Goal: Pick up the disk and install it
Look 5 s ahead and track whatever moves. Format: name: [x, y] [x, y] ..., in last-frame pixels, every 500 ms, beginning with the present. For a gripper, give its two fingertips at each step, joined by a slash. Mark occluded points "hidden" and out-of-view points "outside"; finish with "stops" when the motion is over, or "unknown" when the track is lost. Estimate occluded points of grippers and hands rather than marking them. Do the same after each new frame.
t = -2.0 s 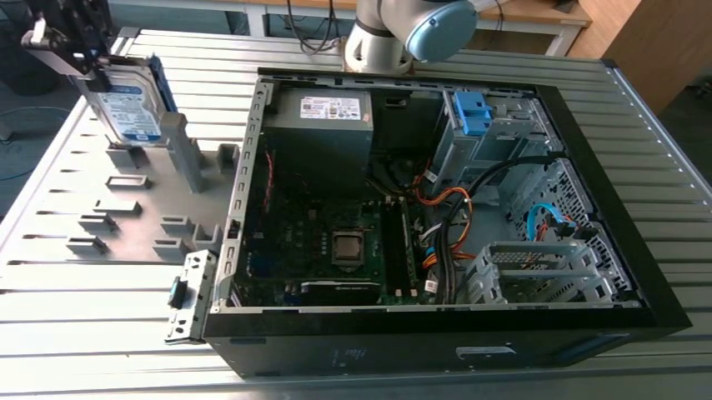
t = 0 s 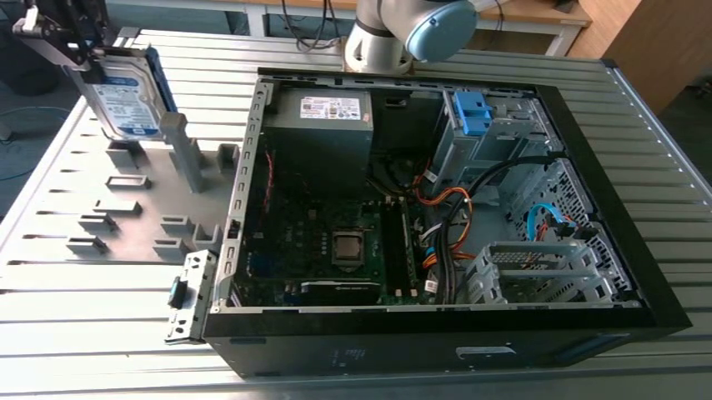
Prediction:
hard disk in blue caddy: [128, 94] [127, 93] [126, 91] [125, 89] [125, 88] [124, 86] [124, 85] stops
gripper: [109, 73]/[101, 85] [108, 70]/[100, 83] [107, 68]/[98, 81] [106, 67]/[97, 80] [105, 65]/[96, 78] [104, 64]/[96, 76] [104, 62]/[95, 75] [103, 60]/[94, 73] stops

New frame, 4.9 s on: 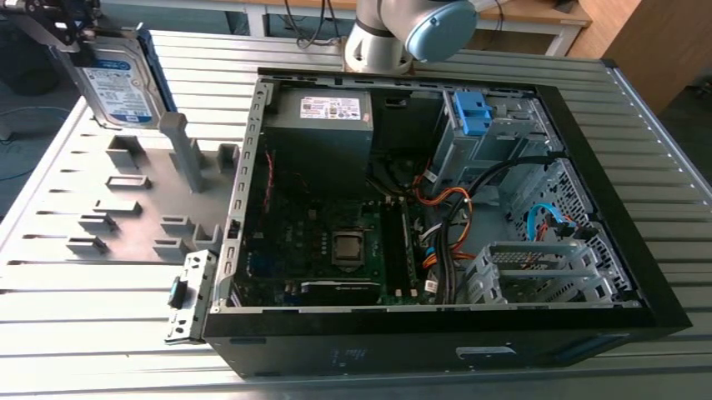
hard disk in blue caddy: [121, 80] [121, 79] [120, 77] [119, 76] [119, 74] [118, 72] [118, 70] [117, 67] [116, 64] stops
gripper: [100, 56]/[91, 69] [100, 55]/[91, 68] [99, 54]/[90, 67] [98, 52]/[89, 65] [98, 51]/[88, 64] [97, 49]/[87, 62] [96, 47]/[86, 59] [94, 43]/[84, 56] [93, 40]/[83, 52] stops

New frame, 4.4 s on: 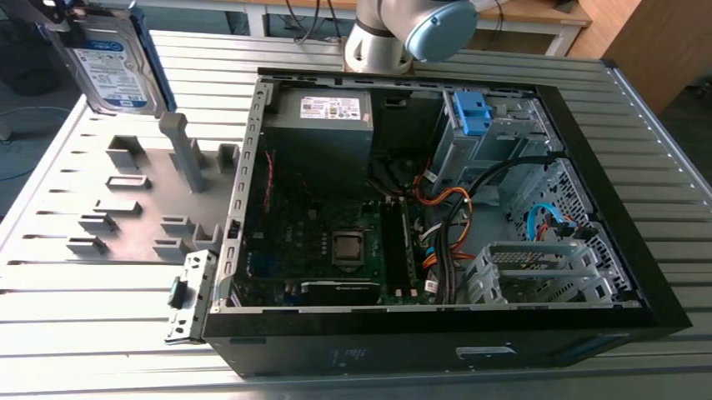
gripper: [92, 37]/[83, 50] [92, 35]/[82, 48] [91, 34]/[82, 47] [91, 33]/[82, 47] [91, 32]/[81, 45] [90, 31]/[80, 44] [89, 29]/[80, 42] [88, 28]/[79, 41] [88, 26]/[78, 39] stops

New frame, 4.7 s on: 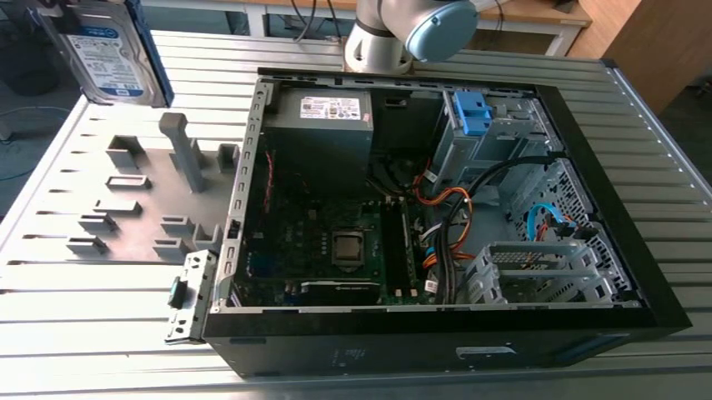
hard disk in blue caddy: [111, 51] [111, 49] [110, 48] [110, 46] [109, 45] [108, 43] [108, 41] [107, 39] stops
gripper: [86, 23]/[77, 36] [85, 21]/[75, 34] [84, 19]/[74, 32] [83, 17]/[73, 30] [83, 15]/[72, 28] [82, 13]/[71, 26] [80, 11]/[70, 24] [79, 9]/[69, 22] [78, 7]/[68, 20] stops

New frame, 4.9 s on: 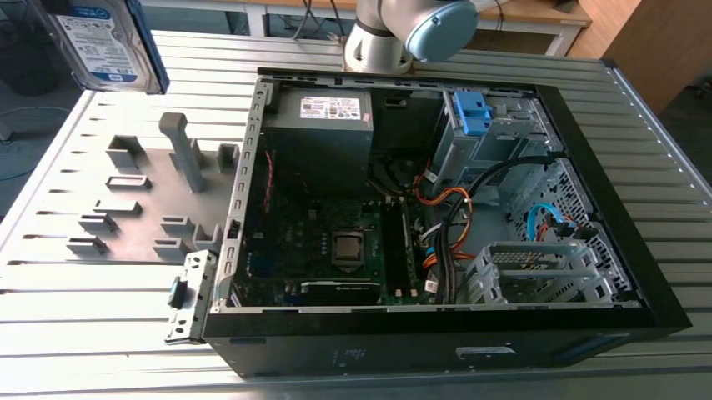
gripper: [77, 4]/[66, 17] [76, 2]/[65, 15] outside/[64, 13] outside/[63, 11] outside/[63, 10] outside/[62, 9] outside/[62, 8] outside/[61, 7] stops

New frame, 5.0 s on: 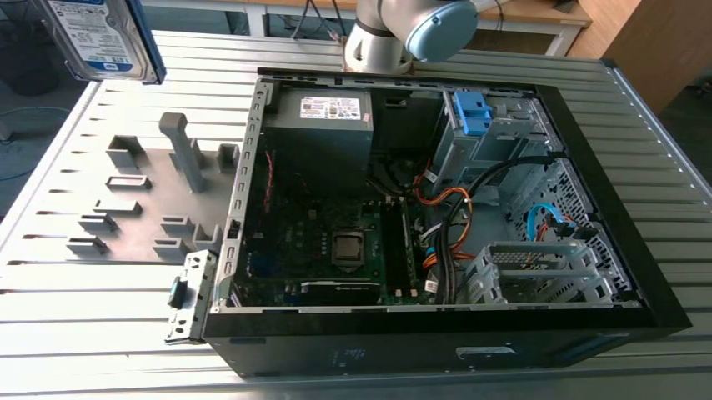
gripper: outside/[59, 2] outside/[58, 0] outside outside outside outside outside outside outside stops

